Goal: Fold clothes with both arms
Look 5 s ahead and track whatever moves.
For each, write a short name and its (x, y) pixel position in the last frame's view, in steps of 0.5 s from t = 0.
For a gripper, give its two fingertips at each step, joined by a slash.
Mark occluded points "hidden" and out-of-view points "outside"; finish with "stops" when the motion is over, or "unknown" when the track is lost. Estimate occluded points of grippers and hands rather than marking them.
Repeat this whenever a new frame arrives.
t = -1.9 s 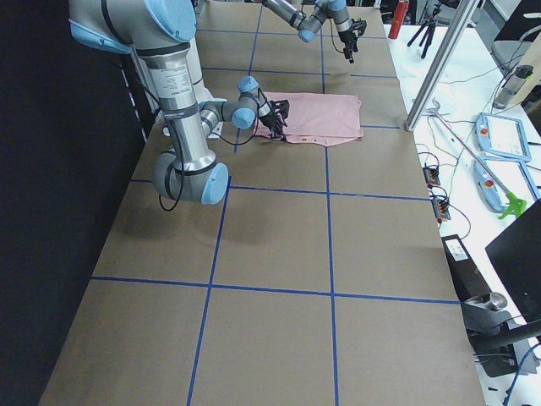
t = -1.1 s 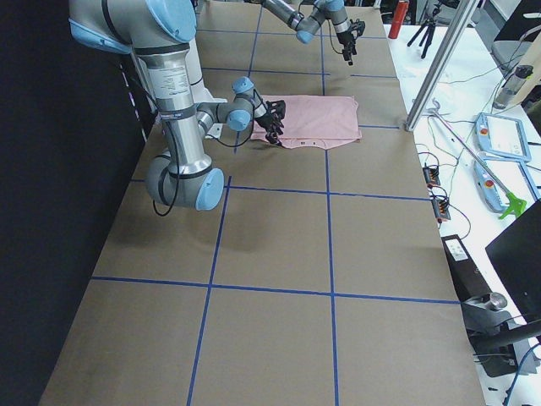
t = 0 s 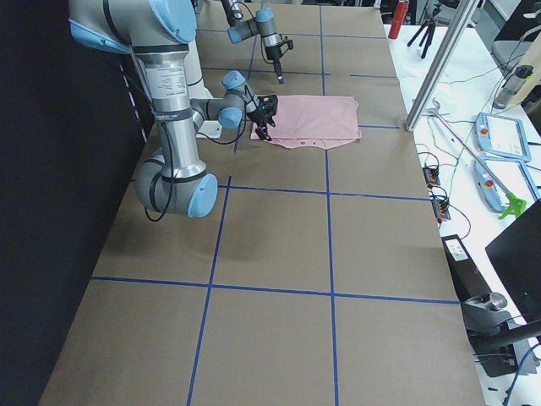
robot's left gripper: (281, 82)/(282, 85) (264, 93)/(266, 95) (260, 95)/(262, 97) (257, 96)/(259, 98) stops
robot's right gripper: (273, 125)/(270, 140) (273, 125)/(271, 140) (273, 125)/(271, 140) (273, 125)/(271, 141) (273, 125)/(271, 141) (273, 125)/(271, 141) (269, 123)/(263, 137) (263, 127)/(258, 136) (262, 128)/(257, 137) stops

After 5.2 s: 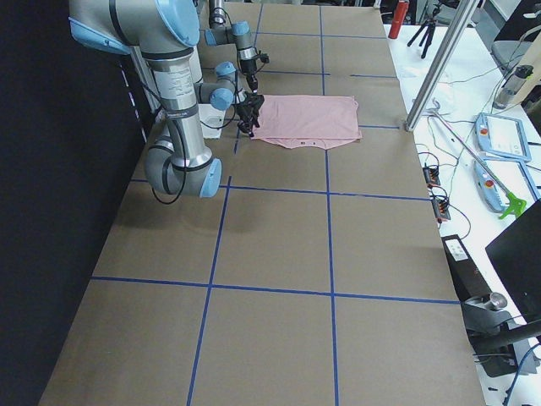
pink shirt: (307, 121) (307, 121) (307, 121) (307, 121) (307, 121) (305, 120) (303, 119) (293, 118) (282, 117) (285, 117) (288, 117)
robot's left gripper: (256, 99)/(256, 99) (256, 99)/(256, 99) (256, 99)/(256, 99) (256, 99)/(256, 99) (256, 99)/(256, 99) (256, 99)/(256, 99) (252, 87)/(252, 87) (239, 59)/(239, 59) (252, 65)/(252, 65) (276, 71)/(276, 71) (291, 80)/(291, 80)
robot's right gripper: (258, 128)/(253, 137) (258, 128)/(253, 137) (258, 129)/(253, 137) (258, 130)/(254, 136) (257, 131)/(257, 131) (258, 130)/(258, 130) (255, 117)/(255, 117) (242, 102)/(241, 102) (252, 103)/(252, 103) (281, 107)/(281, 107) (297, 115)/(297, 115)

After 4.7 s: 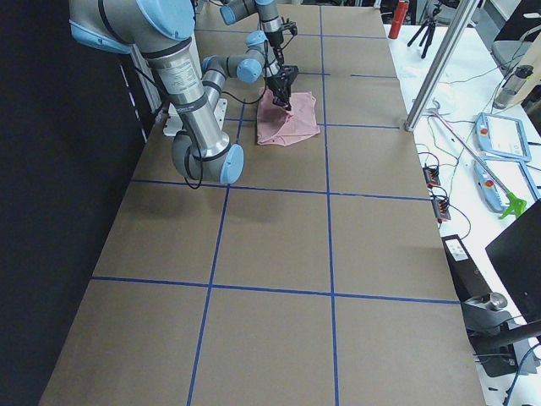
robot's left gripper: (282, 73)/(282, 73) (295, 85)/(295, 85) (300, 89)/(300, 89) (306, 91)/(306, 91) (307, 90)/(307, 91) (308, 82)/(308, 89) (308, 78)/(307, 86) (308, 77)/(307, 86) (307, 78)/(307, 86) (304, 80)/(304, 88) (285, 89)/(284, 97)
robot's right gripper: (289, 110)/(289, 110) (300, 118)/(300, 118) (306, 122)/(306, 122) (310, 123)/(310, 124) (311, 124)/(310, 127) (310, 116)/(307, 126) (305, 113)/(302, 125) (309, 124)/(308, 135) (331, 137)/(331, 147) (334, 124)/(334, 136) (330, 123)/(331, 136)

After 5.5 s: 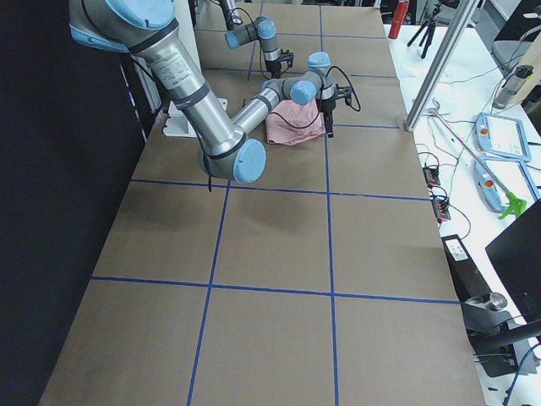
robot's left gripper: (279, 86)/(277, 96) (288, 77)/(284, 88) (311, 50)/(306, 60) (327, 10)/(319, 20) outside outside outside outside stops
robot's right gripper: (330, 124)/(331, 137) (330, 127)/(330, 140) (332, 137)/(336, 152) (338, 170)/(347, 187) (313, 229)/(319, 254) (293, 255)/(294, 283) (291, 259)/(291, 287) stops

